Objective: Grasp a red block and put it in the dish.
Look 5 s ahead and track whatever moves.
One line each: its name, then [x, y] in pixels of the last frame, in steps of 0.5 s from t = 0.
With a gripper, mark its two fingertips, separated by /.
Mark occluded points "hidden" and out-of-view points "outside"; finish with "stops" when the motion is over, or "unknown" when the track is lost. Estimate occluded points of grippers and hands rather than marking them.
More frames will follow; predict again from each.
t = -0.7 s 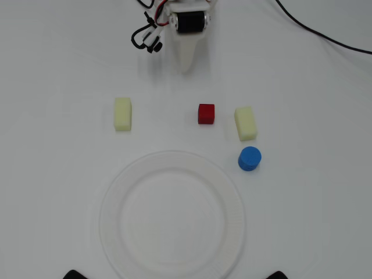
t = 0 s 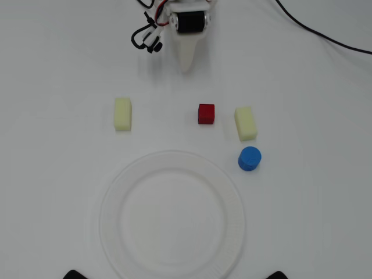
red cube block: [206, 114] [206, 114] [206, 114] [206, 114] [205, 114] [200, 116] [195, 117] [184, 133] [174, 166] [170, 185] [171, 183]
white robot gripper: [185, 73]/[184, 70] [183, 66]/[182, 64] [190, 78]/[188, 71] [206, 113]/[202, 95] [208, 134]/[203, 109] [203, 131]/[199, 111] [198, 128]/[195, 112] [187, 144]/[184, 127] [177, 178]/[175, 161] [173, 198]/[171, 179] [175, 181]/[173, 162]

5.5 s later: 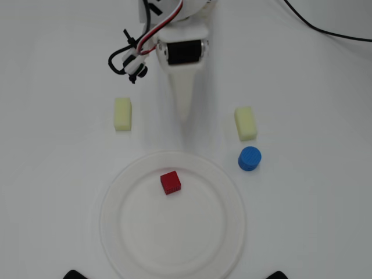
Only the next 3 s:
white robot gripper: [184, 121]/[179, 101] [189, 84]/[180, 71] [185, 79]/[180, 70] [182, 74]/[180, 70] [180, 72]/[180, 69] stops

